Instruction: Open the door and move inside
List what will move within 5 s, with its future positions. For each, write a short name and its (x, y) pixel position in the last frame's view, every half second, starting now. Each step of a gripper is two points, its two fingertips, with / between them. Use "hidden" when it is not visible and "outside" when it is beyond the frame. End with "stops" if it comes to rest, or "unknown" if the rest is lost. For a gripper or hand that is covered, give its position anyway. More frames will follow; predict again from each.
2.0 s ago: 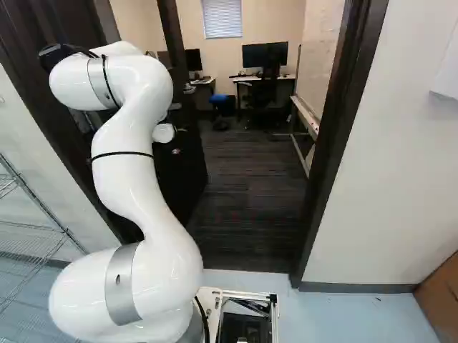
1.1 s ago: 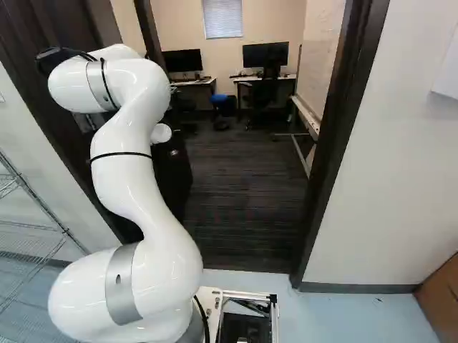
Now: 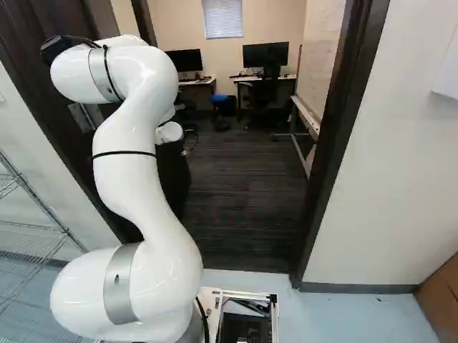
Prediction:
black two-finger robot gripper: (152, 104)/(184, 104) (159, 104)/(192, 104) (165, 104)/(199, 104) (173, 105)/(207, 105) (181, 105)/(215, 105) (188, 106)/(223, 106) (190, 106)/(226, 106) (189, 106)/(226, 106) (186, 106)/(224, 107) (182, 110)/(222, 110) (177, 116)/(221, 117)

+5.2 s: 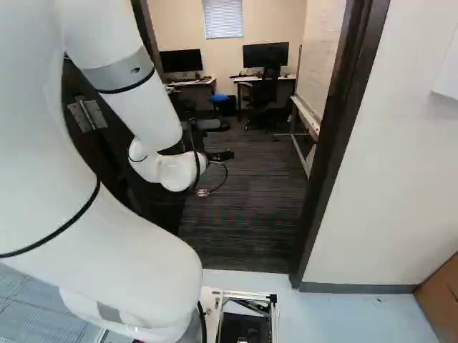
dark wooden door with glass window: (120, 112) (120, 112) (120, 113) (119, 114) (118, 115) (114, 119) (107, 126) (99, 135) (91, 144) (83, 154) (76, 163)
black two-finger robot gripper: (175, 120)/(220, 121) (171, 131)/(219, 132) (169, 137)/(218, 138) stops

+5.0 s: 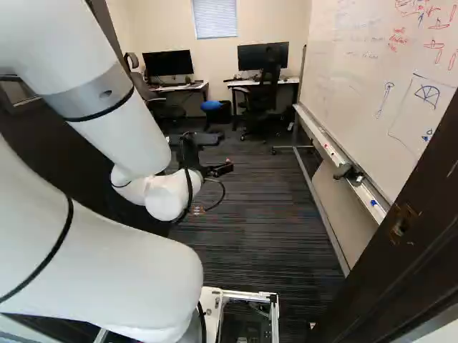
dark wooden door with glass window: (76, 164) (72, 171) (67, 178) (63, 184) (58, 190) (51, 198) (43, 208) (35, 225) (28, 252) (26, 279) (24, 296)

